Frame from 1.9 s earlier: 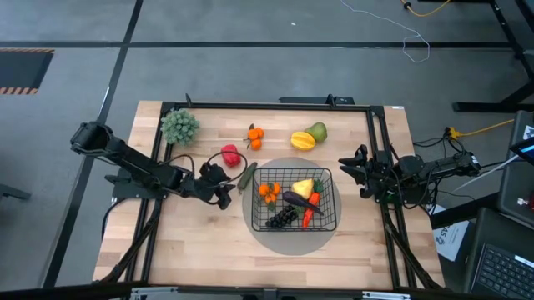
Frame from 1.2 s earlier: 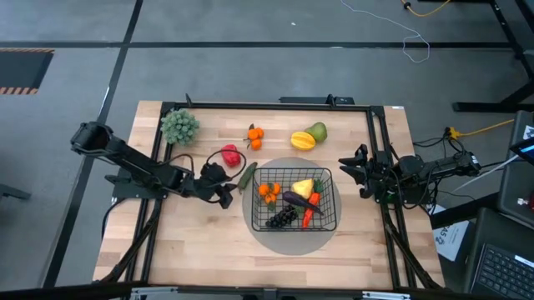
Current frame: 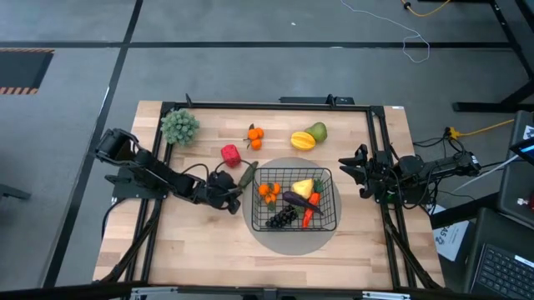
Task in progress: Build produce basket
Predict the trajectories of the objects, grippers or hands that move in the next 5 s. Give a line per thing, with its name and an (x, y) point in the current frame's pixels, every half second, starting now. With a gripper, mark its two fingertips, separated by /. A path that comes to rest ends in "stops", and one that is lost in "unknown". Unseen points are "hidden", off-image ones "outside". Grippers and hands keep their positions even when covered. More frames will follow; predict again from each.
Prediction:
green cucumber: (247, 176) (248, 177) (248, 176) (251, 177) (249, 161) (264, 156) (275, 173) (284, 184) (288, 191) (291, 199) (291, 203)
robot's left gripper: (240, 186)/(244, 192) (238, 185)/(242, 190) (238, 184)/(241, 188) (240, 185)/(240, 185) (239, 172)/(239, 172) (250, 167)/(250, 167) (259, 181)/(259, 181) (264, 186)/(264, 186) (271, 194)/(271, 194) (273, 190)/(273, 192) (273, 190)/(273, 192)

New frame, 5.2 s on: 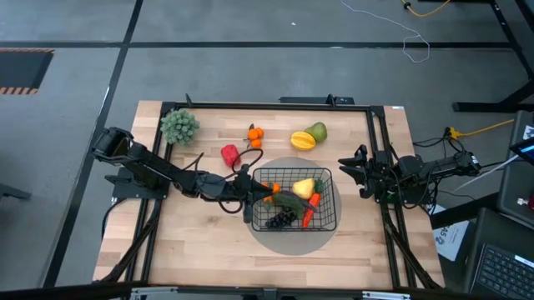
robot's left gripper: (273, 190)/(273, 192) (273, 190)/(273, 192) (273, 190)/(273, 192) (272, 188)/(273, 192) (272, 174)/(275, 183) (238, 136)/(245, 142) (212, 162)/(219, 166) (226, 168)/(233, 171) (238, 159)/(245, 162) (247, 150)/(253, 153) (238, 143)/(245, 147)

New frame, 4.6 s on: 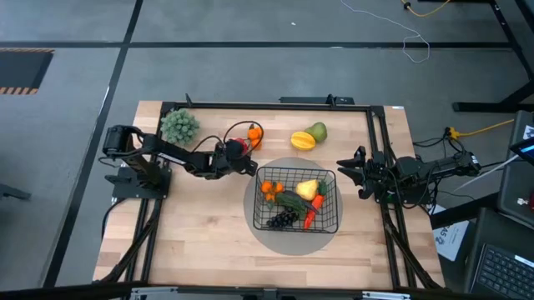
robot's left gripper: (246, 148)/(252, 152) (234, 146)/(241, 150) (227, 152)/(234, 157) (227, 151)/(233, 155) (227, 151)/(233, 155) (227, 151)/(234, 155) (223, 153)/(229, 157) (219, 160)/(225, 164) (223, 160)/(229, 164) (225, 156)/(231, 160) (228, 155)/(234, 159)
robot's right gripper: (338, 168)/(338, 162) (338, 168)/(338, 162) (335, 180)/(333, 174) (331, 183)/(330, 178) (328, 183)/(328, 177) (327, 176)/(328, 171) (334, 161)/(334, 156) stops

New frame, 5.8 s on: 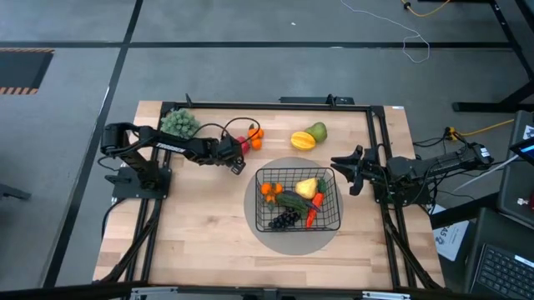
red bell pepper: (239, 146) (251, 143) (263, 141) (277, 167) (287, 185) stops
robot's left gripper: (233, 154)/(234, 155) (239, 146)/(239, 146) (257, 146)/(257, 146) (273, 174)/(273, 176) (274, 169)/(275, 172) (274, 170)/(274, 172) (273, 170)/(274, 172) (251, 146)/(252, 147) (235, 136)/(236, 138) (232, 139)/(233, 141) (222, 137)/(223, 139)
robot's right gripper: (331, 164)/(331, 159) (331, 164)/(331, 159) (331, 164)/(331, 159) (331, 165)/(331, 159) (331, 165)/(331, 159) (331, 165)/(331, 159) (330, 165)/(331, 160) (330, 165)/(331, 160) (332, 158)/(334, 153) (335, 150)/(338, 146) (334, 152)/(337, 148)

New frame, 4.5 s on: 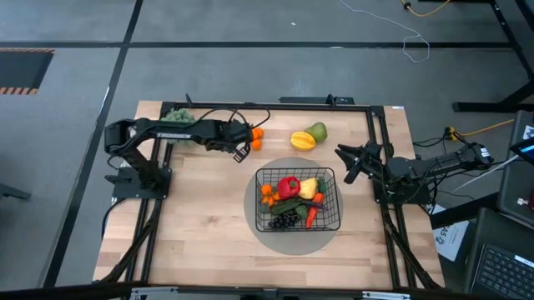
cluster of small oranges: (255, 137) (255, 137) (255, 137) (255, 137) (255, 137) (255, 137) (255, 137) (261, 139) (268, 140) stops
robot's left gripper: (232, 139)/(233, 141) (222, 137)/(223, 139) (196, 125)/(198, 127) (211, 127)/(213, 128) (239, 134)/(240, 135) (245, 133)/(249, 138) (240, 135)/(246, 141) (251, 136)/(256, 141) (259, 137)/(263, 143) (253, 145)/(257, 151) (236, 152)/(238, 158)

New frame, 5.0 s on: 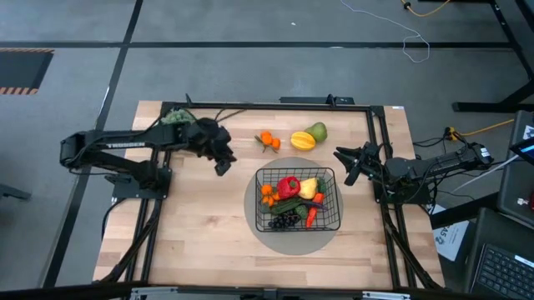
yellow star fruit: (303, 141) (303, 141) (303, 141) (303, 141) (303, 141) (302, 141) (301, 141) (300, 138) (286, 155) (279, 170) (275, 184)
robot's left gripper: (236, 152)/(238, 158) (225, 154)/(228, 161) (221, 156)/(223, 163) (218, 154)/(219, 161) (217, 154)/(219, 161) (217, 155)/(219, 162) stops
robot's right gripper: (334, 152)/(336, 148) (334, 152)/(336, 148) (339, 146)/(341, 141) (330, 134)/(335, 129) (306, 131)/(310, 126) (299, 141)/(303, 137) (299, 142)/(299, 141) (297, 136)/(298, 136) (281, 146)/(281, 146) (284, 175)/(284, 173) (284, 179)/(283, 175)

